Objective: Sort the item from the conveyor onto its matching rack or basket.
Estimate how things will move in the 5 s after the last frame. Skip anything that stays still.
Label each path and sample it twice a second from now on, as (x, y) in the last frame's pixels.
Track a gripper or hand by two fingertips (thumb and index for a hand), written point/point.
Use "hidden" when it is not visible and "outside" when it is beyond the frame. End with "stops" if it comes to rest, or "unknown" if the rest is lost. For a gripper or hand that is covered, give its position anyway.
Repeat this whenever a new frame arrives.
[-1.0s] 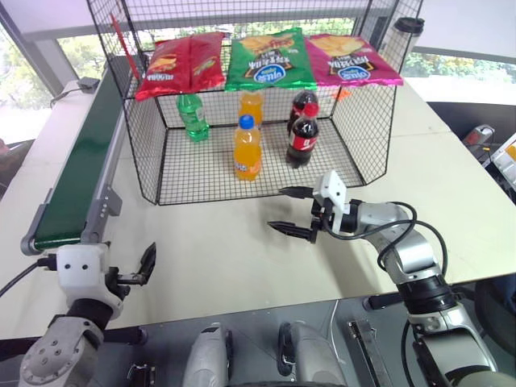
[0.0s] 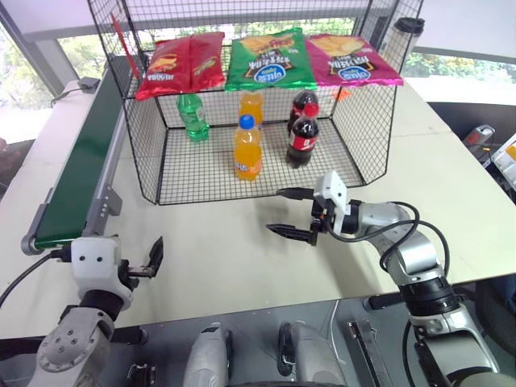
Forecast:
green soda bottle with yellow cap: hidden hidden (82, 48) (100, 68) (89, 88) (77, 117) (64, 148) (46, 184) (35, 208) (41, 206) (79, 156)
left gripper: (117, 235)/(161, 236) (115, 234)/(160, 235) (95, 234)/(141, 231) (34, 239)/(89, 235) (45, 240)/(69, 236) (29, 237)/(80, 229) (28, 232)/(83, 226) (24, 224)/(81, 218) (22, 210)/(77, 203) (25, 211)/(77, 204) (70, 165)/(119, 160)
right gripper: (276, 193)/(265, 226) (270, 198)/(263, 233) (265, 194)/(258, 230) (264, 194)/(257, 231) (265, 195)/(258, 231) (266, 196)/(259, 232) (267, 198)/(260, 233) (268, 199)/(261, 234) (270, 201)/(263, 236) (272, 202)/(265, 238) (266, 196)/(260, 235)
human hand: outside outside (71, 35)/(90, 31) (86, 51)/(105, 48) outside outside outside outside outside outside outside

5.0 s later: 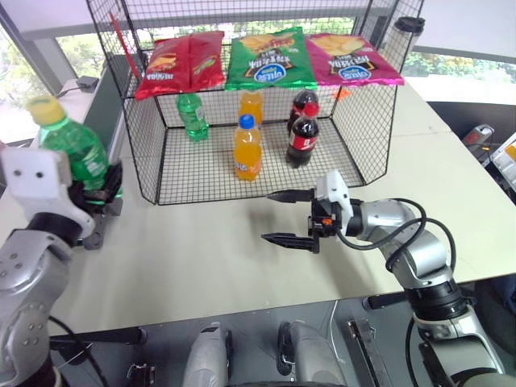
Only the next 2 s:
green soda bottle with yellow cap: (79, 156) (169, 154) (193, 147) (191, 158) (192, 158)
left gripper: (70, 165)/(119, 160) (158, 164)/(194, 164) (182, 157)/(211, 157) (174, 156)/(214, 156) (153, 169)/(194, 170)
right gripper: (266, 196)/(260, 235) (269, 182)/(259, 219) (278, 175)/(263, 207) (277, 176)/(262, 209) (276, 180)/(262, 213)

